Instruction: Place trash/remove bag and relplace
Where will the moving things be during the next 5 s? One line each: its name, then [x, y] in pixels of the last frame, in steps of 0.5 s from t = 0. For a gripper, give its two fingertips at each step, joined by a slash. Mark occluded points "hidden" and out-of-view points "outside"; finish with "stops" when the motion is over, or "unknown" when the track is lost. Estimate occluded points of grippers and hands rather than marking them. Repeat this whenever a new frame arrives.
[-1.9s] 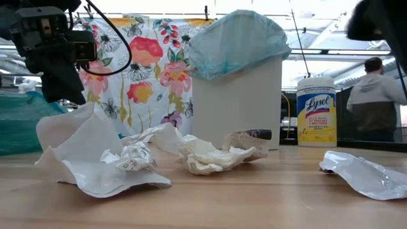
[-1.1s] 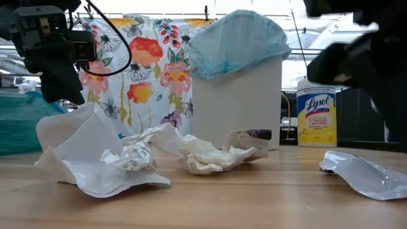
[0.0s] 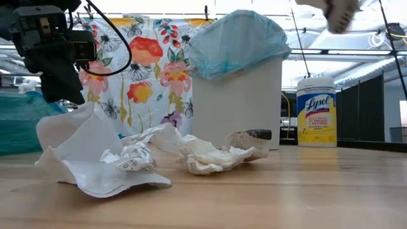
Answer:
shiny white wrapper: [332, 6] [280, 1] hidden hidden hidden hidden hidden hidden hidden hidden hidden
crumpled paper receipt: [145, 148] [145, 148] [145, 148] [145, 148] [145, 148] [145, 148] [145, 148] [145, 148] [145, 148] [145, 148] [154, 161]
large torn white wrapper: [93, 154] [93, 154] [93, 154] [93, 154] [93, 154] [93, 154] [93, 154] [93, 154] [93, 154] [93, 154] [72, 156]
brown snack wrapper: [248, 145] [248, 145] [248, 145] [248, 145] [248, 145] [248, 145] [248, 145] [248, 145] [248, 145] [248, 145] [258, 145]
robot's left gripper: [81, 102]/[79, 90] [88, 95]/[86, 82] [108, 82]/[109, 68] [109, 81]/[111, 66] [109, 81]/[111, 67] [108, 82]/[109, 67] [102, 85]/[98, 71] [78, 99]/[65, 83] [108, 80]/[82, 74] [146, 122]/[122, 121] [140, 168]/[124, 171]
robot's right gripper: outside outside outside [236, 30]/[237, 30] [239, 19]/[244, 24] outside/[286, 8] [315, 21]/[323, 27] [326, 46]/[337, 53] [356, 61]/[373, 72] [388, 32]/[406, 49] outside

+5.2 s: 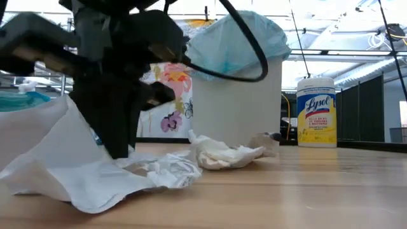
crumpled paper receipt: [159, 167] [196, 31] [238, 11] hidden hidden hidden hidden hidden hidden hidden hidden
large torn white wrapper: [61, 158] [64, 156] [64, 156] [64, 156] [64, 156] [64, 156] [64, 156] [64, 156] [64, 156] [64, 156] [78, 155]
robot's left gripper: [125, 161]/[123, 161] [154, 17]/[154, 17] outside [207, 4]/[207, 4] [213, 30]/[215, 28] [186, 7]/[186, 2] outside [96, 51]/[91, 39] [69, 45]/[60, 24] [49, 45]/[37, 21] [20, 128]/[6, 117]
robot's right gripper: outside outside outside [370, 23]/[387, 40] [322, 41]/[339, 54] [319, 38]/[335, 52] [318, 32]/[330, 47] [248, 30]/[256, 48] [269, 68]/[276, 78] [274, 75]/[280, 83] [319, 65]/[321, 75]

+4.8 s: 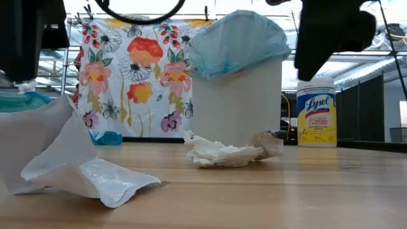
large torn white wrapper: [64, 156] [99, 154] [120, 145] [126, 46] hidden [223, 17] hidden hidden hidden hidden hidden
robot's left gripper: [28, 84]/[14, 64] [68, 138]/[63, 131] [95, 181]/[94, 182] [101, 77]/[101, 77] [162, 12]/[162, 12] [212, 18]/[212, 18] [220, 37]/[221, 36] outside [164, 3]/outside [124, 49]/[122, 31] [112, 55]/[110, 38]
robot's right gripper: [296, 69]/[301, 78] [345, 63]/[346, 74] [350, 61]/[352, 72] [349, 54]/[354, 66] [346, 61]/[356, 71] [305, 78]/[319, 85] [289, 79]/[304, 86] [289, 79]/[303, 86] [288, 79]/[300, 86] [277, 66]/[287, 80] [292, 89]/[274, 94]

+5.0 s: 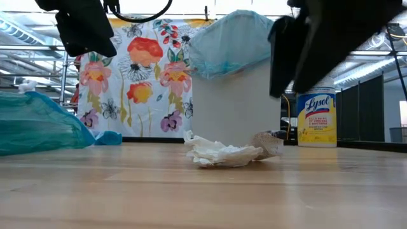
brown snack wrapper: [267, 145] [264, 146] [244, 92] [232, 49] [231, 21] hidden hidden hidden hidden hidden hidden
crumpled cream napkin: [221, 153] [221, 153] [215, 153] stops
robot's left gripper: [112, 55]/[110, 38] [102, 80]/[98, 69] [81, 123]/[73, 120] [103, 122]/[98, 120] [110, 121]/[106, 118] [109, 120]/[104, 117] [108, 118]/[104, 114] [119, 96]/[115, 89] [125, 76]/[115, 66] [167, 105]/[158, 97] [204, 155]/[200, 153]
robot's right gripper: [292, 89]/[274, 94] [268, 157]/[259, 143] [257, 131]/[257, 131] [238, 28]/[238, 28] outside [240, 20]/[243, 21] [239, 3]/[247, 7] outside [298, 26]/[308, 39] [378, 56]/[383, 74] outside

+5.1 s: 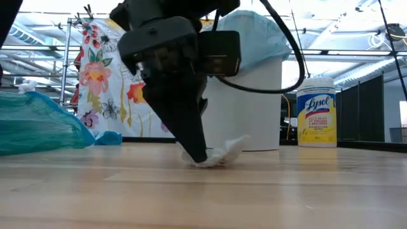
crumpled cream napkin: [214, 153] [226, 60] hidden hidden hidden hidden hidden hidden hidden hidden hidden
robot's left gripper: [202, 163]/[201, 162] [220, 51]/[220, 50] outside [215, 19]/[216, 18] [211, 35]/[212, 31] [192, 19]/[192, 17] outside [188, 2]/[188, 2] [168, 40]/[168, 40] [176, 85]/[176, 85] [169, 95]/[169, 95]
robot's right gripper: outside outside outside [308, 73]/[323, 83] [271, 86]/[288, 93] [305, 72]/[319, 79] outside outside [333, 56]/[333, 56] [311, 67]/[311, 67] [302, 77]/[302, 77]

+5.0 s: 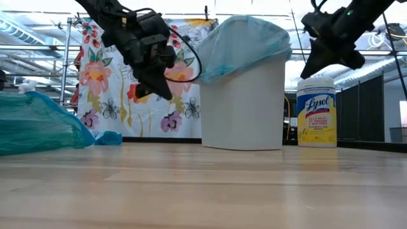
white bin with blue liner: [243, 84] [243, 84] [243, 84] [243, 84] [243, 84] [235, 83] [226, 83] [226, 83] [226, 83] [228, 83] [231, 83]
robot's left gripper: [169, 95]/[169, 95] [156, 83]/[156, 83] [162, 63]/[162, 63] [173, 67]/[173, 67] [179, 70]/[179, 70] [178, 72]/[178, 72] [178, 72]/[178, 72] [178, 72]/[178, 72] [178, 77]/[178, 77] [179, 76]/[179, 76] [168, 83]/[168, 83]
robot's right gripper: [302, 77]/[302, 77] [305, 90]/[305, 90] [309, 98]/[309, 98] [295, 91]/[295, 91] [288, 90]/[288, 90] [288, 98]/[288, 98] [274, 83]/[274, 83] [308, 119]/[308, 119] [312, 116]/[312, 116] [312, 115]/[312, 115] [292, 98]/[292, 98]

